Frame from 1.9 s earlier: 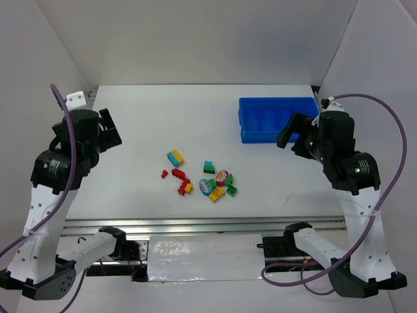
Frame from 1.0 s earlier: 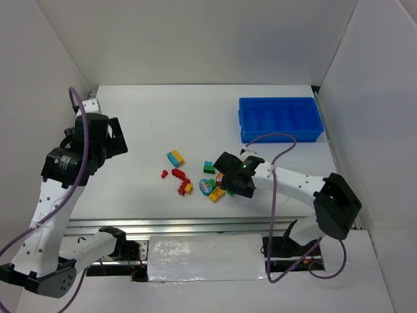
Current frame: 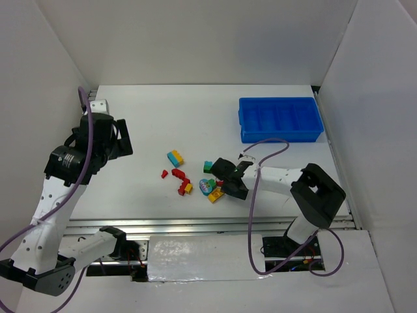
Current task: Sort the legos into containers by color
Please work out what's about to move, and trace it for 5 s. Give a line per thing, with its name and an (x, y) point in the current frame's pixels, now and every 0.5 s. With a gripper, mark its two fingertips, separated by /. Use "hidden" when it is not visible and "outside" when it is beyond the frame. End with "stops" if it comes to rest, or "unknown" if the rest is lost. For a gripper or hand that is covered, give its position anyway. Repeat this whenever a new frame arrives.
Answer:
red oval lego with flower print: (222, 178) (222, 178) (222, 178) (222, 178) (222, 178) (222, 178) (222, 178) (222, 178) (223, 178) (220, 162) (212, 162)
robot's left gripper: (98, 149)/(126, 144) (98, 149)/(126, 144) (98, 152)/(127, 146) (100, 156)/(128, 152) (104, 155)/(131, 151) (108, 151)/(135, 146) (113, 153)/(140, 149) (113, 154)/(140, 151) (115, 154)/(142, 151) (150, 142)/(171, 137) (199, 146)/(211, 139)
robot's right gripper: (229, 190)/(241, 195) (237, 181)/(244, 185) (293, 111)/(300, 117) (309, 113)/(316, 119) (300, 108)/(314, 120) (225, 139)/(243, 144) (214, 168)/(233, 174) (217, 176)/(236, 182) (221, 175)/(235, 181) (216, 159)/(232, 159) (208, 163)/(221, 156)

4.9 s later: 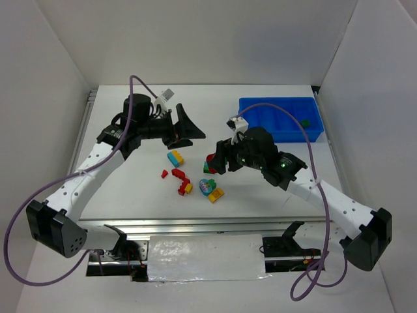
red oval lego with flower print: (212, 163) (212, 161) hidden hidden hidden hidden (215, 160) (205, 148) (195, 139) (189, 143) (188, 143)
small green lego brick: hidden hidden hidden (226, 157) (226, 156) (225, 155) (234, 147) (261, 125) (281, 108) hidden (304, 121)
robot's left gripper: (192, 144)/(205, 135) (205, 157)/(218, 150) (213, 156)/(219, 153) (213, 148)/(219, 146) (212, 153)/(216, 155) (214, 158)/(215, 162) (218, 157)/(218, 161) (206, 142)/(208, 146) (189, 134)/(196, 137) (184, 140)/(192, 143) (184, 137)/(191, 139)
robot's right gripper: (208, 163)/(222, 157) (209, 159)/(222, 152) (208, 157)/(222, 150) (215, 156)/(232, 147) (231, 156)/(243, 149) (227, 162)/(228, 154) (222, 162)/(222, 159) (238, 138)/(241, 138) (294, 109)/(300, 115) (311, 106)/(317, 112) (305, 115)/(311, 120)

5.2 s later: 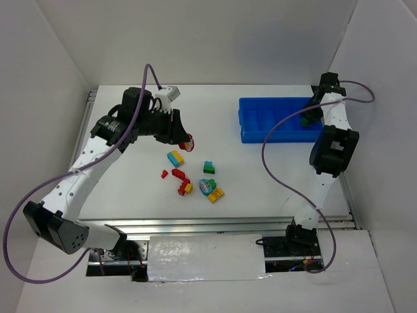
red oval lego with flower print: (187, 143) (186, 145) (191, 140) (196, 144) (202, 149) (201, 148) (201, 151) (229, 125) (283, 114) (289, 123) hidden
robot's left gripper: (182, 137)/(190, 139) (181, 140)/(189, 142) (190, 130)/(196, 132) (198, 137)/(201, 139) (199, 142)/(201, 145) (198, 142)/(201, 144) (199, 146)/(200, 148) (177, 130)/(194, 129) (150, 151)/(173, 148) (148, 159)/(171, 158) (141, 158)/(165, 156)
robot's right gripper: (304, 117)/(310, 122) (301, 111)/(313, 120) (237, 112)/(247, 116) (207, 142)/(208, 140) (211, 148)/(207, 143) (212, 148)/(210, 141) (196, 163)/(195, 159) (206, 143)/(209, 141) (280, 114)/(287, 119) (288, 113)/(299, 118) (242, 119)/(264, 124)

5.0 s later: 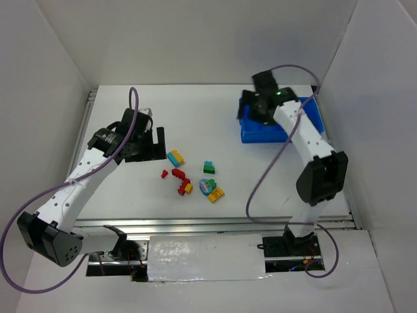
long red lego brick: (178, 173) (178, 173) (178, 173) (178, 173) (178, 176) (192, 151) (282, 111) (295, 109) (290, 115) (284, 114) (283, 112)
robot's left gripper: (141, 158)/(165, 156) (124, 161)/(148, 153) (118, 175)/(142, 164) (122, 179)/(145, 169) (121, 178)/(145, 169) (121, 177)/(145, 167) (125, 172)/(148, 164) stops
robot's right gripper: (242, 119)/(264, 124) (199, 181)/(220, 177) (181, 182)/(194, 174) (171, 179)/(184, 169) (175, 175)/(178, 172) (188, 146)/(193, 143) (291, 96)/(297, 98) (296, 103)/(301, 105) (292, 111)/(297, 113) (285, 110)/(290, 112) (281, 108)/(286, 110)

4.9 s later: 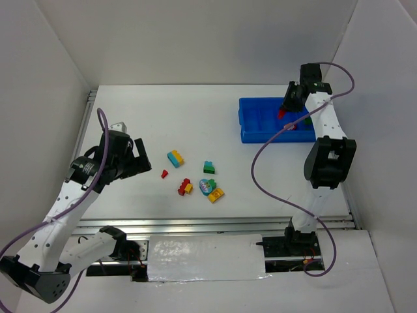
small red lego piece: (164, 173) (164, 173) (164, 173) (164, 173) (164, 173) (163, 174) (161, 176) (183, 165) (199, 162) (205, 167) (207, 171)
robot's left gripper: (126, 172)/(149, 164) (126, 172)/(149, 164) (124, 173)/(148, 166) (129, 180)/(152, 173) (149, 183)/(169, 180) (157, 175)/(170, 174) (159, 175)/(165, 175) (180, 150)/(185, 151) (203, 167)/(206, 172) (206, 168)/(210, 173) (205, 169)/(209, 174)
robot's right gripper: (282, 108)/(286, 110) (289, 105)/(294, 107) (289, 113)/(294, 115) (279, 101)/(295, 109) (250, 118)/(268, 124) (254, 132)/(272, 137) (255, 133)/(273, 139) (238, 143)/(251, 151) (208, 150)/(219, 156) (203, 161)/(211, 165) (203, 165)/(211, 168)

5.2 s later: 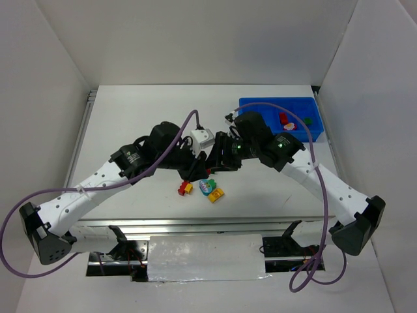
small red lego piece: (207, 171) (206, 174) (205, 166) (206, 157) (208, 159) hidden hidden (216, 157) (272, 111) (291, 108) (284, 126)
robot's left gripper: (205, 170)/(208, 175) (204, 172)/(207, 178) (205, 160)/(209, 166) (207, 155)/(210, 162) (209, 157)/(212, 164) (212, 160)/(214, 168) (210, 156)/(215, 170) (201, 144)/(214, 167) (168, 146)/(191, 158) (148, 164)/(172, 169) (154, 166)/(178, 169)
robot's right gripper: (202, 167)/(211, 169) (201, 170)/(207, 172) (205, 159)/(217, 163) (213, 159)/(223, 162) (211, 157)/(221, 159) (205, 161)/(214, 162) (207, 161)/(211, 161) (217, 154)/(221, 155) (278, 105)/(281, 107) (293, 105)/(297, 109) (281, 103)/(295, 114)

